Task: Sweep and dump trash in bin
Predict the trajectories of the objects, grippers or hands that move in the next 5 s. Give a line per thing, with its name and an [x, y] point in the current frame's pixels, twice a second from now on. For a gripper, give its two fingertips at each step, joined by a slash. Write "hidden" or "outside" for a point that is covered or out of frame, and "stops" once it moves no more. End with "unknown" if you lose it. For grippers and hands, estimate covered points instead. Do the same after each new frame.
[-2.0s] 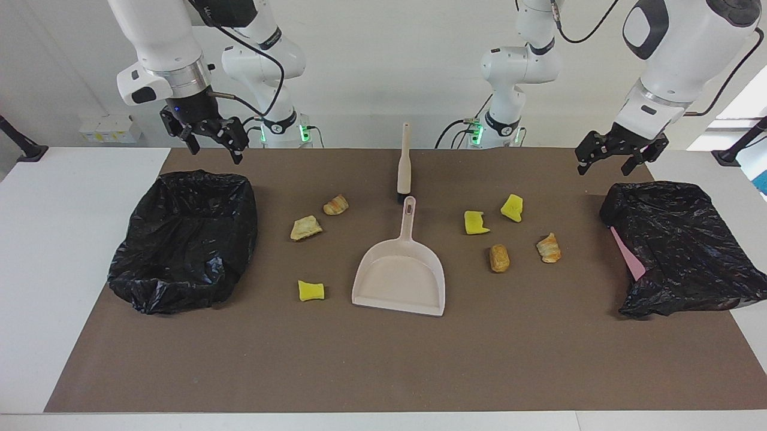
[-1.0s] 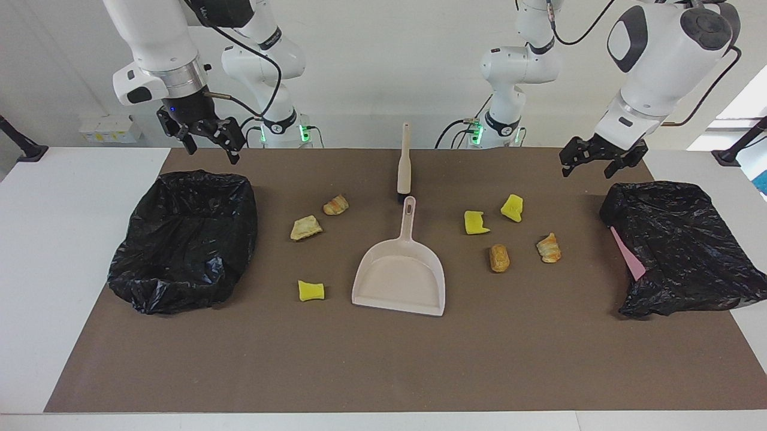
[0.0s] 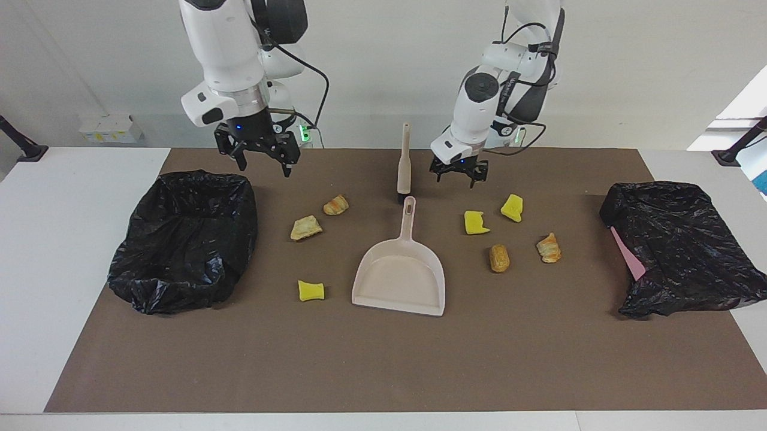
beige dustpan: [400, 271] [400, 271] [400, 271] [400, 271] [400, 271] [401, 270] [404, 267] [409, 252] [415, 240] [399, 229] [393, 226]
beige hand brush: [404, 165] [404, 165] [404, 165] hidden hidden [435, 177] [471, 186] [529, 193] [571, 200] [556, 218] [527, 233]
striped croissant piece: [549, 249] [549, 249] [549, 249] [549, 249] [549, 249] [549, 249] [549, 249] [549, 249] [549, 249] [546, 250] [515, 257]
robot's left gripper: [438, 180]/[468, 186] [390, 152]/[417, 159] [392, 140]/[417, 147] [396, 145]/[410, 149] [403, 149]/[410, 151] [425, 161]/[433, 161] [457, 163]/[465, 162] [508, 171]/[516, 168] [553, 178]/[560, 175] [543, 198]/[551, 196] [513, 208]/[522, 208]
robot's right gripper: [247, 169]/[288, 174] [338, 173]/[375, 178] [379, 194]/[414, 197] [391, 209]/[423, 212] [394, 212]/[421, 214] [399, 214]/[417, 215] [405, 212]/[415, 213] [386, 195]/[397, 193] [355, 202]/[363, 194] [335, 222]/[337, 212] [335, 226]/[336, 217]

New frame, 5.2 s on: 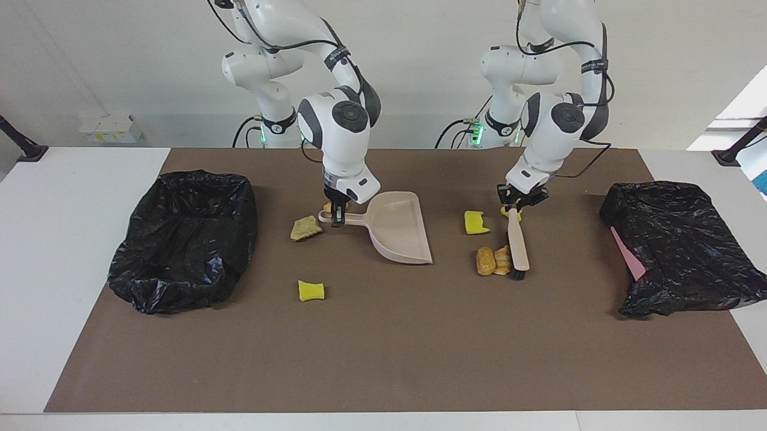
beige hand brush: [516, 237] [474, 227] [451, 211] [448, 195] [494, 185] [524, 177] [500, 182] [460, 189] [427, 198] [417, 204] [430, 197]
yellow sponge piece: [476, 223] [454, 213] [441, 204] [433, 198] [433, 198] [433, 198] [433, 198] [426, 198] [409, 201] [397, 205] [389, 207]
yellow sponge piece: [512, 208] [512, 208] [512, 208] [512, 208] [512, 208] [512, 208] [497, 214] [456, 221] [417, 232] [404, 242] [398, 245]
brown bread roll: [485, 261] [445, 255] [408, 241] [380, 229] [380, 229] [380, 229] [380, 229] [380, 229] [380, 229] [380, 229] [368, 230]
striped croissant piece: [503, 260] [461, 251] [426, 238] [400, 227] [400, 227] [400, 227] [401, 227] [401, 226] [398, 224] [394, 224] [385, 227]
robot's left gripper: [506, 211]/[515, 211] [474, 204]/[482, 206] [432, 186]/[440, 189] [440, 168]/[448, 170] [479, 162]/[488, 159] [499, 157]/[505, 151] [482, 164]/[489, 161] [444, 166]/[452, 164] [408, 179]/[416, 179] [407, 179]/[415, 179] [433, 170]/[441, 170]

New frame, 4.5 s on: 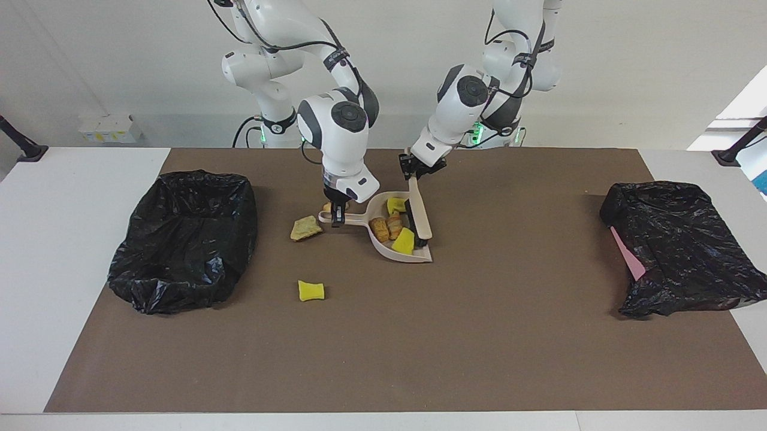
beige dustpan: [391, 225] [379, 227] [347, 223] [283, 212] [220, 208] [196, 215] [184, 217] [173, 219] [166, 218] [154, 222] [151, 226]
beige hand brush: [417, 204] [431, 197] [433, 190] [419, 184] stops
yellow sponge piece: [397, 205] [389, 207] [361, 203] [302, 191] [243, 187] [222, 197] [216, 202] [212, 208] [216, 215] [213, 218] [211, 223]
yellow sponge piece: [404, 242] [398, 245] [368, 242] [303, 231] [232, 227] [196, 240] [186, 245] [178, 250] [187, 261] stops
brown bread roll: [380, 229] [368, 230] [335, 227] [270, 216] [203, 210] [177, 211] [172, 217] [169, 223] [179, 235] [181, 240] [196, 249]
striped croissant piece: [394, 224] [385, 227] [354, 224] [291, 211] [227, 206] [202, 213] [196, 219] [192, 225] [202, 237] [203, 240] [207, 244]
robot's left gripper: [407, 179]/[415, 179] [433, 170]/[441, 170] [418, 167]/[426, 166] [409, 165]/[419, 164] [419, 182]/[447, 177] [464, 205]/[495, 201] [528, 201]/[561, 200] [576, 185]/[615, 186] [582, 171]/[623, 173] [580, 169]/[623, 171] [593, 164]/[636, 165]
robot's right gripper: [336, 226]/[335, 217] [330, 227]/[330, 218] [284, 221]/[286, 211] [213, 206]/[216, 197] [142, 195]/[148, 186] [125, 183]/[134, 175] [121, 163]/[132, 155] [101, 175]/[112, 166] [94, 171]/[105, 162] [79, 173]/[91, 164] [78, 175]/[89, 165]

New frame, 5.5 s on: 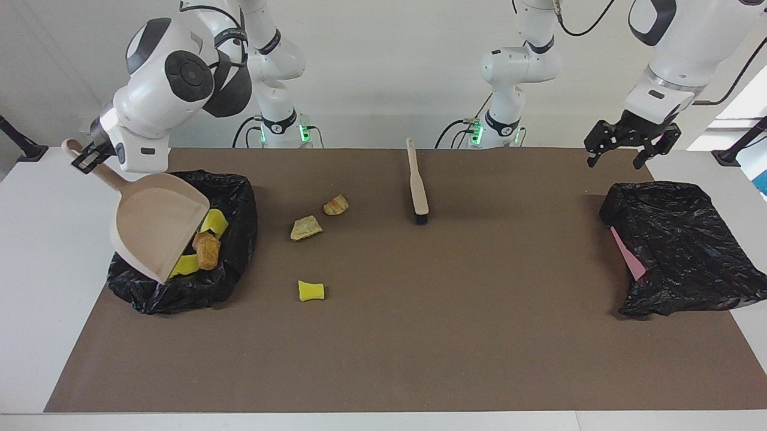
beige dustpan: [155, 221] [171, 223] [231, 230] [294, 243] [358, 262] [398, 277] [423, 285] [447, 290] [446, 287] stops
robot's right gripper: [78, 167]/[89, 157] [95, 170]/[105, 160] [147, 182]/[156, 173] [218, 195]/[230, 187] [300, 204]/[312, 198] [362, 210]/[375, 207] [406, 225]/[418, 223] [428, 228]/[439, 227] [428, 227]/[439, 226] [422, 228]/[438, 227] [409, 218]/[438, 218]

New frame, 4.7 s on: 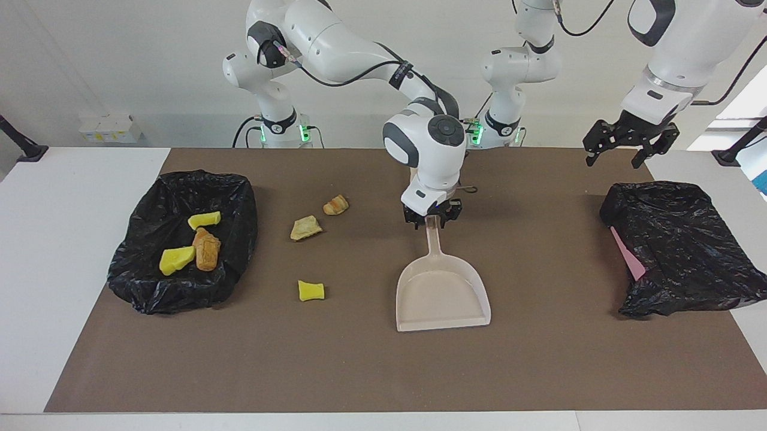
beige dustpan: [441, 287] [441, 287] [441, 287] [441, 287] [441, 287] [441, 287] [435, 288] [441, 285] [448, 258] [440, 238] [415, 215]
beige hand brush: [417, 183] [417, 183] [417, 183] [417, 183] [417, 183] [416, 182] [412, 179] [374, 179] [318, 190] [293, 199] [286, 197]
robot's left gripper: [592, 163]/[635, 165] [586, 175]/[629, 177] [542, 199]/[583, 203] [473, 231]/[511, 235] [422, 240]/[455, 244] [417, 240]/[449, 244] [428, 241]/[440, 242] [442, 236]/[454, 238] [472, 210]/[483, 217] [483, 206]/[489, 216] [456, 194]/[459, 203]
robot's right gripper: [417, 227]/[441, 226] [404, 199]/[436, 198] [398, 155]/[430, 154] [402, 152]/[430, 151] [398, 156]/[425, 155] [405, 158]/[418, 158] [409, 155]/[417, 155] [377, 150]/[385, 151] [330, 161]/[337, 164] [302, 169]/[310, 172] [294, 166]/[301, 168]

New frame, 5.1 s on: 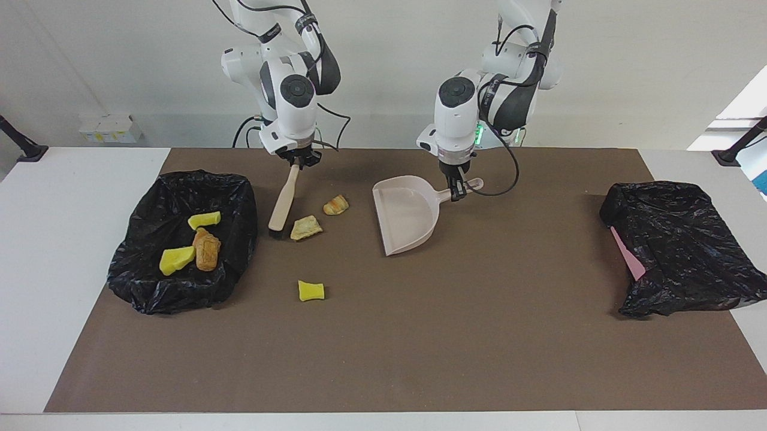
beige dustpan: [410, 211] [396, 204] [395, 204] [399, 211] [404, 222] [408, 229] [407, 230] [404, 228] [404, 226] [404, 226] [414, 232]
beige hand brush: [285, 196] [298, 195] [340, 192] [368, 189] [367, 200] [332, 239] [294, 281] [306, 281] [354, 249] [371, 229] [369, 207]
pale bread wedge: [306, 227] [306, 227] [352, 226] [386, 230] [400, 241] [406, 248] [408, 249] [406, 247] [406, 246] [406, 244] [412, 251]
small tan bread piece: [336, 205] [336, 205] [355, 204] [376, 207] [389, 214] [392, 221] [390, 222] [387, 220] [387, 218] [391, 216] [399, 220]
yellow sponge piece: [310, 291] [310, 291] [310, 291] [310, 291] [310, 291] [310, 291] [310, 291] [329, 278] [369, 250] [386, 232] [376, 232]
robot's left gripper: [452, 192]/[455, 201] [434, 184]/[437, 192] [431, 183]/[434, 191] [434, 191]/[437, 199] [447, 206]/[450, 214] [450, 210]/[453, 219] [449, 209]/[453, 217] [443, 202]/[447, 210] [443, 200]/[448, 209] [443, 201]/[448, 209] [454, 212]/[457, 221]
robot's right gripper: [294, 165]/[302, 167] [305, 163]/[313, 165] [345, 162]/[353, 163] [370, 158]/[378, 158] [364, 159]/[373, 159] [320, 202]/[330, 202] [286, 245]/[296, 245] [286, 247]/[296, 246] [335, 214]/[344, 212] [354, 190]/[362, 188] [350, 170]/[359, 168]

